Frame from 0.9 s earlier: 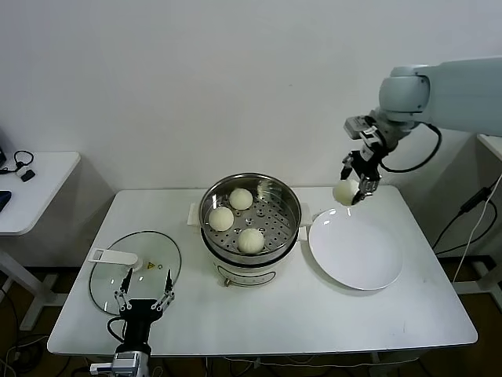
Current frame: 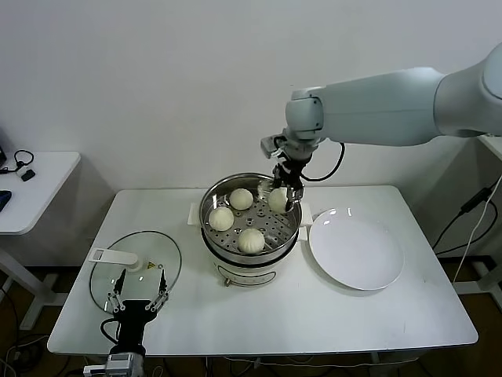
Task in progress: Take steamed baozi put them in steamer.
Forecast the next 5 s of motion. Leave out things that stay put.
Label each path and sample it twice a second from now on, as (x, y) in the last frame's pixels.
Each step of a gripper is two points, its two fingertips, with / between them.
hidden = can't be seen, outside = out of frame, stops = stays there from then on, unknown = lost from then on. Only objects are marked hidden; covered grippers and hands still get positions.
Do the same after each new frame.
white baozi: (281, 200) (274, 210) (273, 214) (274, 217) stops
robot's right gripper: (276, 188)/(287, 208) (268, 199)/(278, 218) (268, 201)/(277, 220) (268, 198)/(280, 221) (271, 188)/(282, 213) (283, 162)/(288, 190) (294, 141)/(288, 171) (303, 138)/(284, 164) (316, 136)/(289, 157) (352, 175)/(319, 185) (372, 223)/(337, 226)

